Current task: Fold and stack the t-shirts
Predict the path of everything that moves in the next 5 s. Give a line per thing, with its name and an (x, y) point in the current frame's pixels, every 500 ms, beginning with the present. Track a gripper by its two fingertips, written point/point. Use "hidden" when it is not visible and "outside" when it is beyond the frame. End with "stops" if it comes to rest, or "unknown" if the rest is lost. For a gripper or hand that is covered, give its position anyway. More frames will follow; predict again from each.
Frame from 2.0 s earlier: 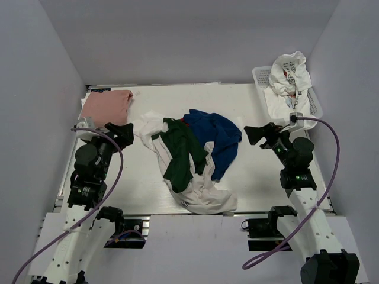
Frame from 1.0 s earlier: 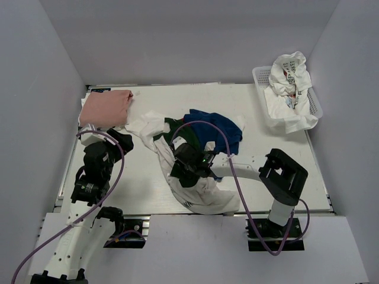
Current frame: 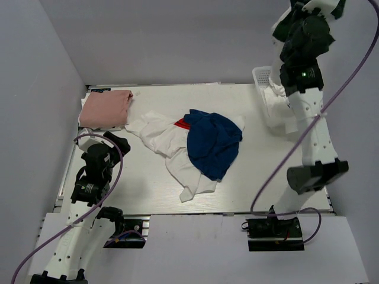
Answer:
green and white t-shirt: (290, 47) (287, 82) (289, 94) (290, 95) (290, 95) (290, 95) (290, 95) (290, 95) (293, 95) (293, 95) hidden
blue t-shirt: (213, 141) (213, 141) (213, 141) (219, 128) (232, 103) (294, 67) (295, 78) (279, 98) (283, 96) stops
white t-shirt with red Coca-Cola print: (188, 146) (188, 146) (188, 146) (188, 146) (188, 146) (188, 146) (188, 146) (188, 146) (188, 146) (188, 143) (187, 128)
robot's left gripper: (110, 152)/(125, 139) (109, 154)/(123, 140) (110, 155)/(125, 141) (112, 155)/(127, 142) (112, 155)/(127, 142) (110, 157)/(125, 143) (110, 157)/(125, 144) (114, 152)/(130, 140) (128, 143)/(144, 133) (139, 141)/(149, 136) (144, 123)/(144, 123)
robot's right gripper: (307, 6)/(308, 6) (286, 84)/(297, 86) (241, 81)/(260, 81) (213, 138)/(215, 138) (250, 69)/(251, 69) (336, 17)/(337, 18) (325, 33)/(326, 34) (276, 89)/(293, 96) (235, 110)/(253, 111) (228, 136)/(244, 139) (236, 122)/(236, 122)

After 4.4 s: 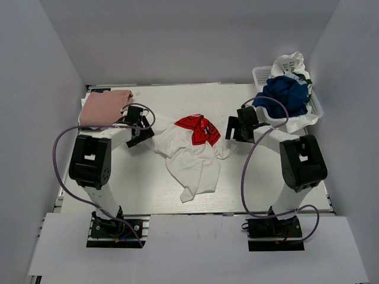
white t-shirt with red Coca-Cola print: (188, 146) (188, 131) (187, 116) (206, 117) (198, 153) (192, 155) (191, 151) (190, 142) (189, 136) stops
robot's left gripper: (136, 143)/(150, 136) (145, 130)/(145, 130) (111, 85)/(111, 85) (70, 84)/(70, 84) (118, 83)/(136, 77) (133, 118)/(150, 114) (142, 128)/(158, 124) (142, 117)/(157, 112) (142, 113)/(157, 108) (136, 171)/(151, 161) (140, 209)/(155, 198)
robot's right gripper: (229, 136)/(245, 139) (234, 127)/(234, 127) (273, 80)/(273, 80) (336, 53)/(336, 53) (262, 90)/(263, 90) (238, 121)/(255, 125) (231, 129)/(248, 132) (224, 116)/(239, 119) (228, 113)/(244, 116) (240, 125)/(257, 131) (241, 128)/(258, 135)

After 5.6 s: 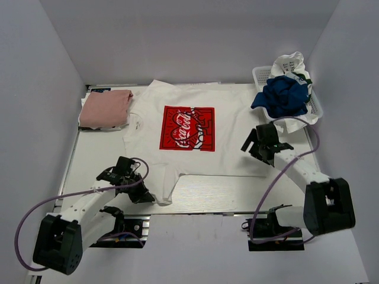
white t-shirt with red Coca-Cola print: (189, 135) (189, 134) (191, 130) (193, 122) (193, 118) (193, 118) (192, 131) (188, 160) stops
robot's left gripper: (154, 200)/(154, 200) (154, 189)/(154, 189) (157, 166)/(157, 166) (154, 117)/(154, 117) (143, 107)/(158, 101) (143, 123)/(158, 117) (142, 148)/(156, 139) (132, 170)/(147, 159) (135, 115)/(151, 108) (141, 118)/(156, 115) (144, 124)/(152, 122)
robot's right gripper: (245, 148)/(261, 157) (251, 168)/(265, 176) (256, 169)/(256, 169) (254, 134)/(254, 134) (245, 118)/(257, 124) (229, 125)/(245, 130) (231, 142)/(246, 149) (236, 162)/(253, 167) (237, 132)/(254, 138) (238, 126)/(255, 130) (214, 125)/(229, 121)

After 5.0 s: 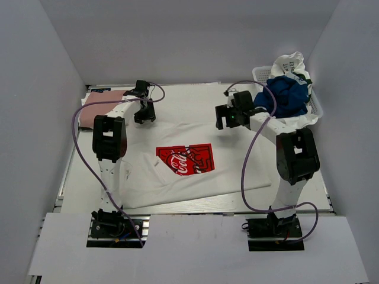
white t-shirt with red Coca-Cola print: (188, 160) (189, 164) (190, 167) (191, 170) (191, 170) (191, 170) (186, 164) (180, 153) (181, 153) (190, 154) (198, 154)
robot's left gripper: (143, 123)/(153, 122) (152, 117)/(152, 117) (164, 131)/(164, 131) (165, 174)/(180, 175) (169, 159)/(183, 160) (172, 161)/(172, 161) (154, 110)/(154, 110) (133, 93)/(150, 95) (142, 104)/(159, 106) (149, 99)/(167, 101) (155, 106)/(171, 106)
robot's right gripper: (217, 126)/(232, 122) (215, 136)/(229, 132) (217, 134)/(233, 130) (217, 136)/(233, 132) (218, 135)/(235, 132) (222, 135)/(238, 132) (228, 134)/(245, 133) (230, 131)/(247, 131) (214, 130)/(229, 131) (238, 134)/(252, 142) (239, 140)/(255, 145)

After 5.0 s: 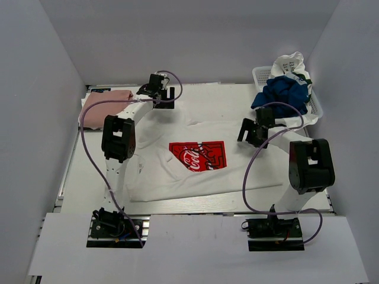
white t-shirt with red Coca-Cola print: (198, 154) (198, 154) (198, 154) (198, 154) (198, 154) (198, 154) (198, 155) (201, 160) (204, 167) (204, 168) (204, 170)
robot's left gripper: (155, 106)/(171, 106) (144, 96)/(160, 93) (154, 100)/(162, 99) (158, 101)/(158, 101) (159, 105)/(159, 105) (159, 96)/(159, 96) (156, 100)/(156, 100) (157, 119)/(157, 119) (142, 148)/(142, 148) (145, 172)/(145, 172) (151, 188)/(151, 188)
robot's right gripper: (239, 140)/(255, 145) (244, 117)/(261, 123) (244, 108)/(259, 114) (241, 111)/(256, 118) (247, 118)/(252, 120) (251, 122)/(251, 122) (252, 119)/(252, 119) (256, 131)/(256, 131) (261, 139)/(261, 139) (260, 143)/(260, 143) (261, 149)/(261, 149)

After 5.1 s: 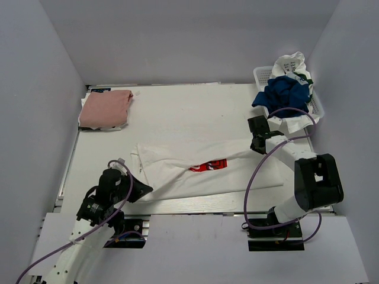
white t-shirt with red Coca-Cola print: (204, 170) (204, 170) (204, 170) (202, 162) (196, 150) (192, 147) (191, 147) (189, 146) (189, 146) (189, 146) (188, 134)
robot's left gripper: (152, 188)/(152, 188) (144, 198)/(157, 187) (151, 178)/(165, 170) (156, 140)/(171, 133) (183, 97)/(195, 94) (189, 95)/(201, 92) (168, 98)/(184, 97) (163, 195)/(178, 190) (167, 208)/(177, 205) (174, 201)/(174, 201) (176, 177)/(176, 177)
robot's right gripper: (261, 149)/(261, 149) (255, 150)/(268, 156) (244, 137)/(261, 143) (233, 149)/(250, 154) (196, 196)/(211, 190) (187, 200)/(198, 189) (200, 180)/(216, 175) (215, 202)/(231, 199) (214, 204)/(226, 203) (222, 202)/(222, 202) (212, 168)/(212, 168)

